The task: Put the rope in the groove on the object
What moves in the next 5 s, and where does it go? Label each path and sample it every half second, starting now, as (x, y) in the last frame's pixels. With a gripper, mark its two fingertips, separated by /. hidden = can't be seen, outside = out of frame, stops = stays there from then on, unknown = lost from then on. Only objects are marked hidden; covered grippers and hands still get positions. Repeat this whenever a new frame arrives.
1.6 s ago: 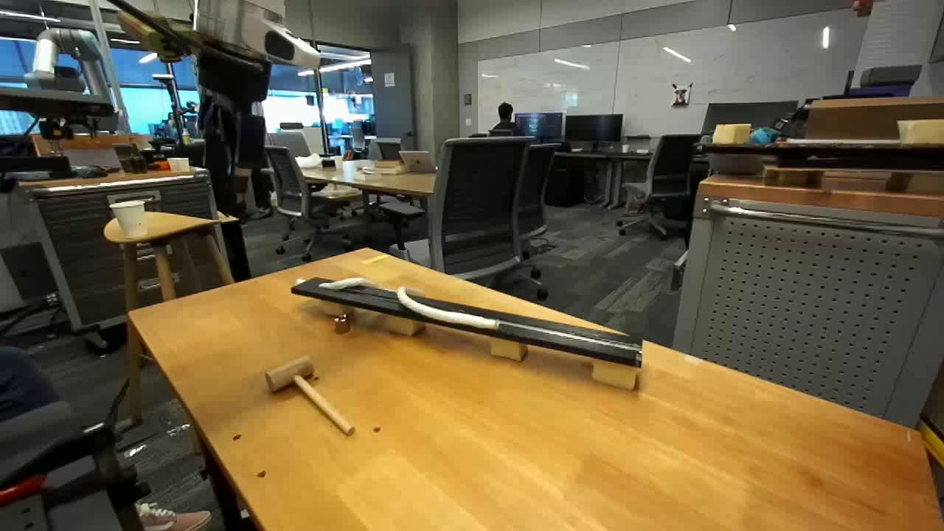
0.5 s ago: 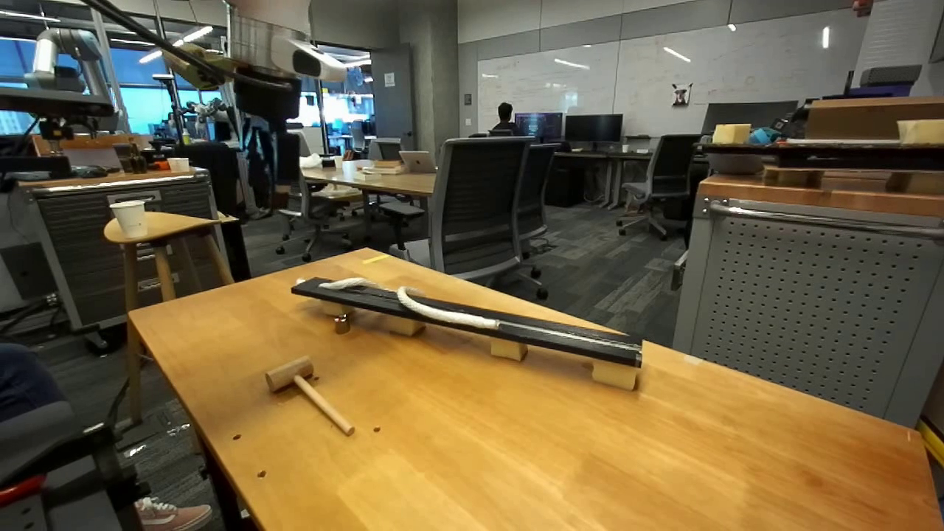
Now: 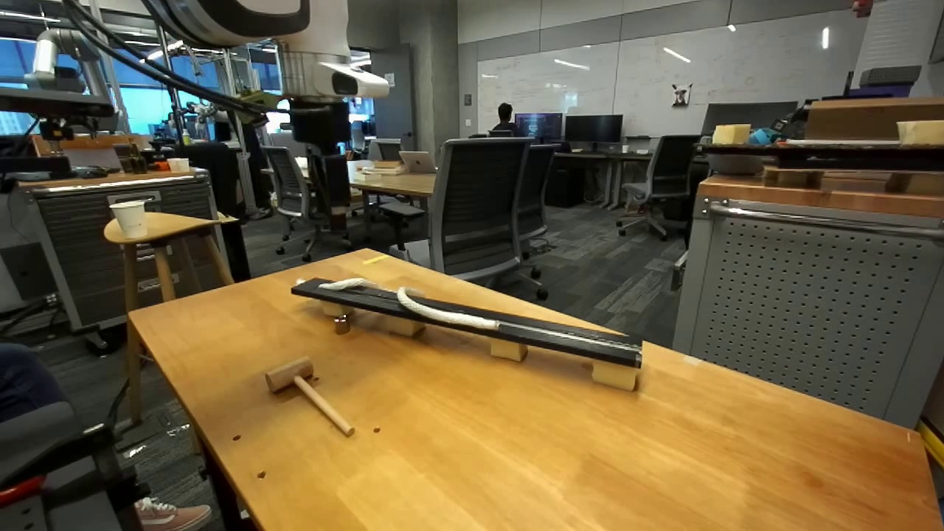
white rope: (410, 302) (410, 302) (410, 302) (410, 302) (410, 302) (410, 302) (411, 301) (414, 296) (419, 292) (440, 291) (459, 291)
gripper: (340, 230)/(327, 214) (383, 243)/(379, 225) (417, 273)/(422, 253) (438, 295)/(448, 273) (456, 311)/(471, 288) (470, 319)/(486, 298) (476, 327)/(482, 320) (479, 323)/(481, 320) (492, 290)/(493, 287) (535, 283)/(536, 280) (573, 285)/(574, 282)

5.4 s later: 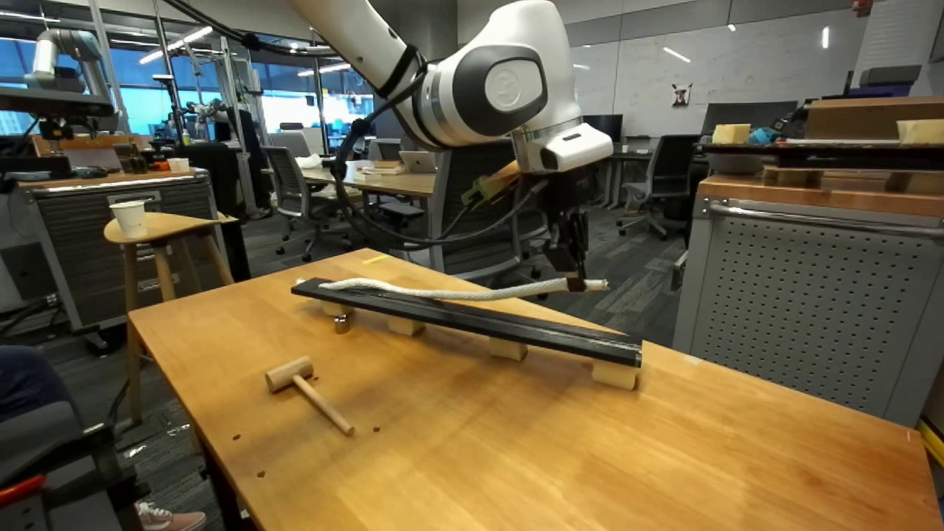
white rope: (465, 292) (472, 298) (473, 304) (468, 316) (474, 317) stops
gripper: (579, 291)/(581, 288) (592, 298)/(594, 295) (599, 301)/(601, 298) (585, 307)/(586, 304) (598, 333)/(600, 330) (597, 347)/(598, 344) (595, 335)/(596, 332) (602, 342)/(603, 339) (607, 345)/(608, 342) (610, 336)/(611, 334) (609, 344)/(610, 341)

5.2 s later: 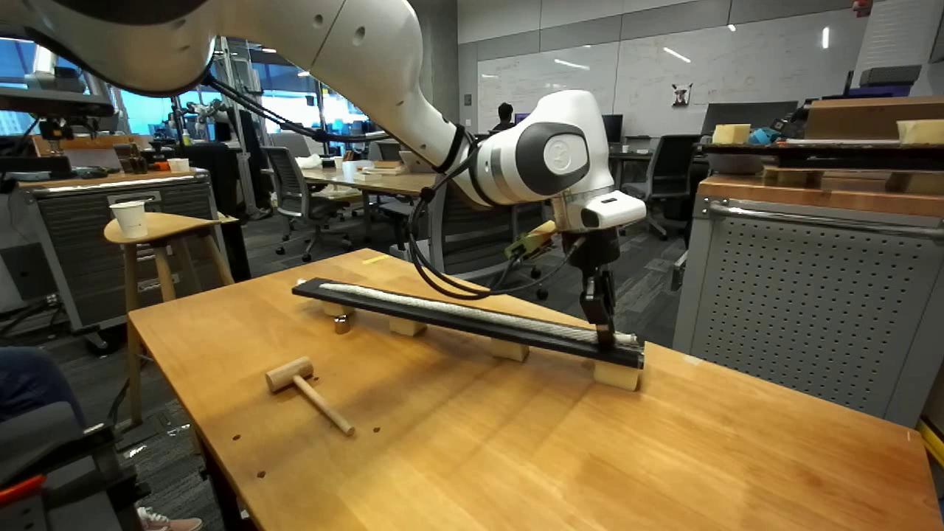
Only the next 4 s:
gripper: (609, 344)/(610, 341) (611, 347)/(614, 338) (613, 344)/(621, 321) (617, 332)/(624, 308) (614, 306)/(620, 283) (572, 278)/(577, 257) (528, 268)/(529, 249) (486, 252)/(479, 235) (474, 249)/(466, 232)

